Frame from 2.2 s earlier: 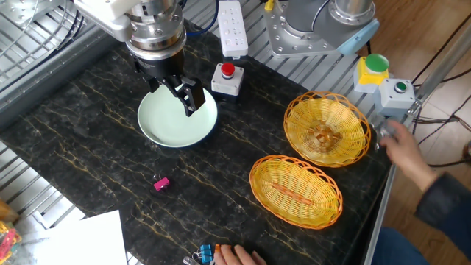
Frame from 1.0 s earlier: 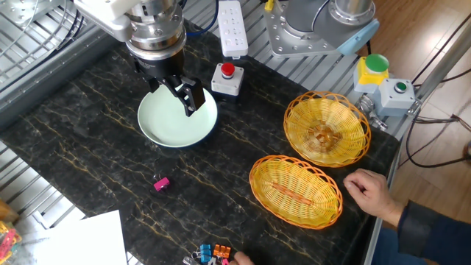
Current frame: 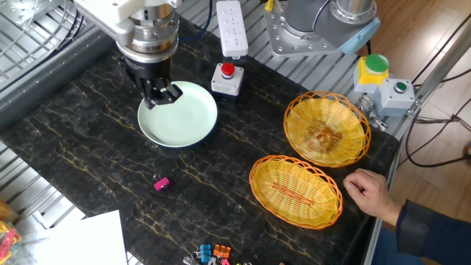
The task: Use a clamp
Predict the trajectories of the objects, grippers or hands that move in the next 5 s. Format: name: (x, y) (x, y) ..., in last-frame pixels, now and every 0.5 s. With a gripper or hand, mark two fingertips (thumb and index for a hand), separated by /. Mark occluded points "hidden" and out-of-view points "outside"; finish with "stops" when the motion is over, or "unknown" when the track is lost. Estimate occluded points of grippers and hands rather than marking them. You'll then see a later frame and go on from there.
gripper: (153, 104)/(153, 103) (163, 121)/(163, 121) (165, 130)/(165, 130) (167, 134)/(166, 134) (164, 144)/(164, 144) (161, 141)/(160, 141) (167, 165)/(147, 145) (159, 184)/(142, 166) (157, 187)/(142, 169) (158, 181)/(145, 164) (156, 186)/(144, 167)

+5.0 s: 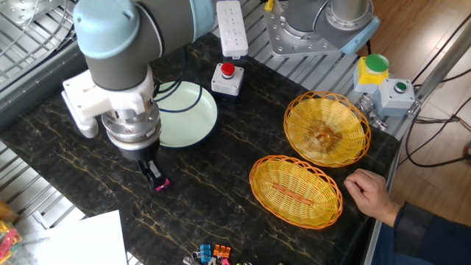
pink binder clip: (161, 183) hidden (161, 184) (161, 184) (161, 184) (161, 185) (161, 176) (160, 166) (165, 154) (170, 146) (169, 144)
pale green plate: (177, 114) (177, 114) (177, 114) (177, 114) (177, 114) (177, 114) (177, 114) (177, 114) (194, 131) (210, 150) (211, 155)
oval wicker basket: (296, 192) (296, 192) (296, 192) (296, 192) (296, 192) (296, 192) (296, 191) (296, 189) (299, 190) (304, 199) (309, 220)
hand on the left: outside outside outside outside outside outside outside (260, 188)/(244, 183) (264, 190)/(248, 185) (269, 193)/(254, 187) (272, 199)/(259, 188)
hand on the right: (346, 183)/(346, 179) (346, 183)/(346, 179) (346, 183)/(346, 179) (346, 183)/(346, 179) (346, 183)/(346, 179) (346, 183)/(346, 179) (297, 168)/(292, 156) (249, 153)/(239, 132) (230, 166)/(218, 148) (241, 182)/(230, 172) (266, 175)/(258, 169)
gripper: (155, 186)/(144, 167) (161, 191)/(150, 171) (165, 191)/(154, 172) (166, 189)/(156, 171) (167, 189)/(156, 172) (164, 185)/(160, 178) (162, 179)/(162, 178) (158, 168)/(158, 168) (167, 147)/(167, 147) (174, 141)/(174, 141) (174, 138)/(173, 138)

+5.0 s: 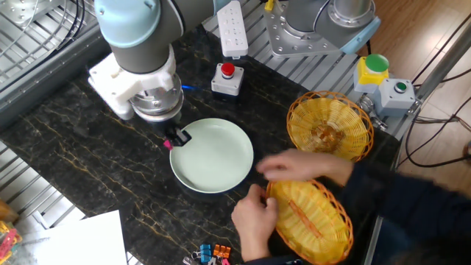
pink binder clip: (169, 144) (173, 148) (162, 140) (150, 136) (145, 136) (158, 147) (169, 156) (155, 149) (145, 142) stops
pale green plate: (211, 155) (201, 154) (191, 146) (179, 133) (170, 125) (170, 125) (173, 126) (177, 130) (183, 132) (187, 132) (187, 133)
oval wicker basket: (309, 220) (305, 225) (300, 224) (298, 224) (297, 225) (296, 225) stops
hand on the left: (272, 199)/(259, 188) (268, 204)/(258, 193) (263, 201)/(252, 192) (262, 200)/(250, 192) (261, 200)/(249, 192) (259, 200)/(248, 192) stops
hand on the right: (266, 175)/(258, 169) (241, 169)/(233, 160) (233, 157)/(228, 136) (227, 157)/(223, 145) (224, 164)/(218, 160) (220, 163)/(212, 153) (214, 156)/(205, 139) (216, 152)/(211, 139) (216, 153)/(216, 143) (216, 158)/(218, 149) (216, 158)/(217, 150)
gripper: (172, 139)/(172, 138) (175, 143)/(175, 142) (165, 135)/(164, 135) (151, 131)/(150, 131) (141, 129)/(140, 129) (159, 142)/(159, 142) (176, 153)/(176, 153) (148, 141)/(147, 141) (146, 141)/(146, 141) (150, 137)/(149, 137) (150, 136)/(150, 136)

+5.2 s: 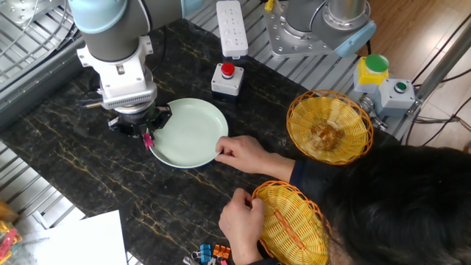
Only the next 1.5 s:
gripper: (150, 137)/(149, 137) (161, 138)/(141, 144) (167, 139)/(140, 147) (155, 142)/(154, 142)

